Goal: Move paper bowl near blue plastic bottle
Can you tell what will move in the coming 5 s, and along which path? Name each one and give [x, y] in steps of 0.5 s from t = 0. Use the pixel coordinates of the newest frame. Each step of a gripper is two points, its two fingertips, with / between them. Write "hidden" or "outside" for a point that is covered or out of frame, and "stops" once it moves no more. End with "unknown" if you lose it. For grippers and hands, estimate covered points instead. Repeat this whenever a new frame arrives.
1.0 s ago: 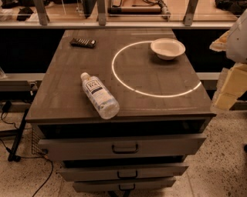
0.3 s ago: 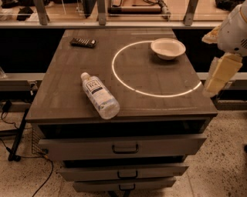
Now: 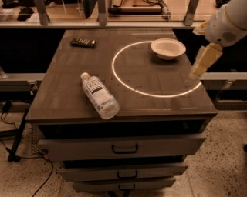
white paper bowl: [168, 49] [168, 49] [168, 49] [168, 49] [167, 48] [163, 47] [156, 43] [139, 47] [128, 57] [118, 67] [112, 72]
robot gripper with yellow fingers: [193, 32]/[193, 77] [183, 35]/[177, 71] [174, 38]/[166, 69] [167, 45]/[161, 63] [164, 49]/[162, 55] [161, 46]/[161, 52] [156, 43]/[155, 50] [140, 49]/[140, 56] [130, 58]/[130, 67] [119, 69]/[120, 78] [113, 75]/[114, 83]

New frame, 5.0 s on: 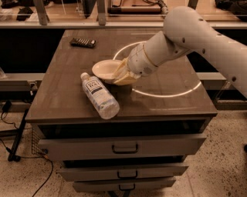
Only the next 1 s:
robot gripper with yellow fingers: [113, 75]/[114, 83] [115, 66]/[117, 88] [126, 43]/[132, 90]

